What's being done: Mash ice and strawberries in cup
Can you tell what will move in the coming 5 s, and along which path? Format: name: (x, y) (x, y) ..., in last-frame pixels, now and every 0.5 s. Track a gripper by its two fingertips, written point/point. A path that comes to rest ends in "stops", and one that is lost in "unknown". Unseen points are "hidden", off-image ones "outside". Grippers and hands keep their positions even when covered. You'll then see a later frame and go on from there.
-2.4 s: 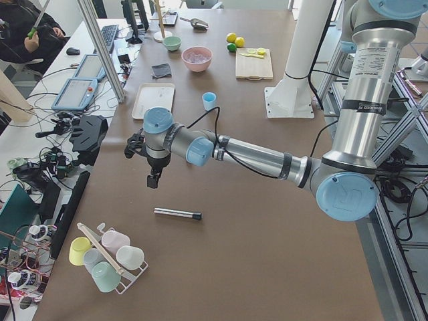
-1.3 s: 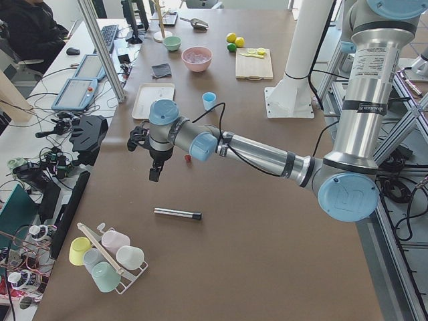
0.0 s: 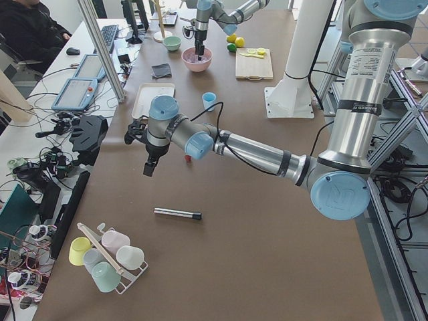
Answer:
clear ice cube: (199, 61) (199, 61) (199, 61) (199, 61) (200, 61) (200, 61) (198, 61) (198, 66) (198, 73) (206, 86) (208, 92)
robot's right gripper: (199, 61)/(196, 56) (199, 63)/(197, 57) (199, 63)/(197, 58) (199, 64)/(198, 58) (200, 65)/(198, 60) (200, 66)/(199, 63) (198, 64)/(198, 62) (193, 58)/(192, 57) (196, 72)/(196, 70) (206, 88)/(206, 86) (207, 93)/(207, 90)

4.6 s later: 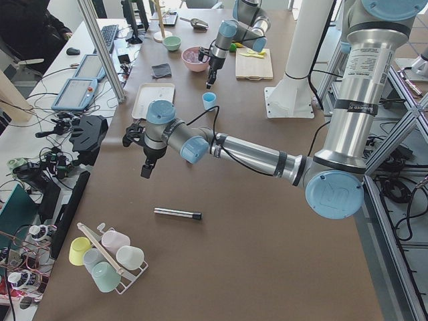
robot's right gripper: (207, 89)/(207, 87) (207, 93)/(207, 91) (207, 98)/(207, 95) (203, 96)/(203, 89) (194, 68)/(193, 59) (195, 57)/(192, 48) (195, 58)/(190, 49) (196, 55)/(190, 46) (199, 59)/(192, 50) stops

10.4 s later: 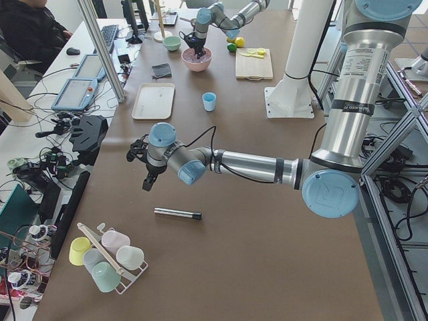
clear ice cube: (200, 59) (197, 57) (195, 58) (203, 78) (207, 91) (208, 94) (208, 97) hidden hidden hidden hidden
robot's left gripper: (149, 188)/(159, 171) (148, 188)/(159, 171) (148, 188)/(158, 171) (147, 188)/(157, 171) (147, 189)/(157, 172) (146, 188)/(157, 171) (146, 188)/(156, 171) (148, 187)/(158, 170) (150, 182)/(160, 166) (150, 179)/(160, 163) (150, 178)/(160, 162)
robot's right gripper: (198, 60)/(196, 57) (196, 57)/(194, 54) (194, 63)/(193, 60) (202, 85)/(201, 82) (207, 92)/(206, 89) (207, 93)/(206, 90) (205, 96)/(203, 88) (196, 74)/(191, 64) (197, 55)/(191, 47) (199, 56)/(193, 48) (198, 57)/(195, 50)

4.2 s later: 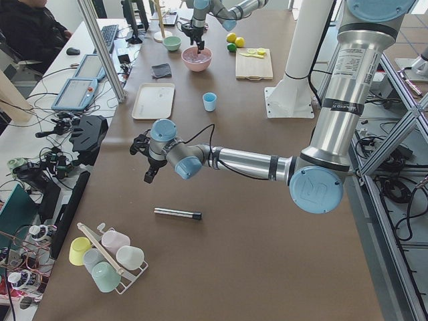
robot's right gripper: (199, 54)/(192, 47) (199, 57)/(194, 49) (198, 58)/(195, 50) (197, 60)/(195, 52) (197, 60)/(195, 52) (196, 61)/(194, 53) (195, 60)/(194, 56) (194, 59)/(194, 56) (194, 58)/(194, 57) (194, 56)/(193, 49) (194, 57)/(193, 49)

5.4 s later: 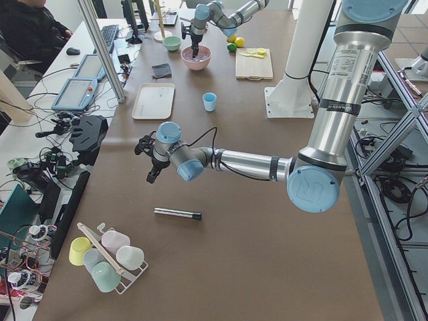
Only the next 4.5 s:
clear ice cube: (194, 59) (193, 59) (192, 59) (192, 58) (192, 55) (197, 58) (205, 71) (208, 89) hidden hidden
robot's left gripper: (152, 181)/(163, 166) (152, 181)/(162, 166) (152, 181)/(162, 166) (152, 181)/(162, 166) (152, 181)/(162, 167) (151, 181)/(162, 167) (150, 180)/(160, 165) (149, 175)/(159, 160) (149, 173)/(159, 158) (156, 161)/(165, 147)
robot's right gripper: (194, 58)/(193, 50) (193, 60)/(192, 52) (192, 61)/(191, 53) (191, 60)/(190, 56) (191, 57)/(190, 53) (196, 53)/(195, 50) (205, 75)/(205, 71) (207, 93)/(207, 89) (208, 97)/(208, 93) (203, 93)/(203, 84)

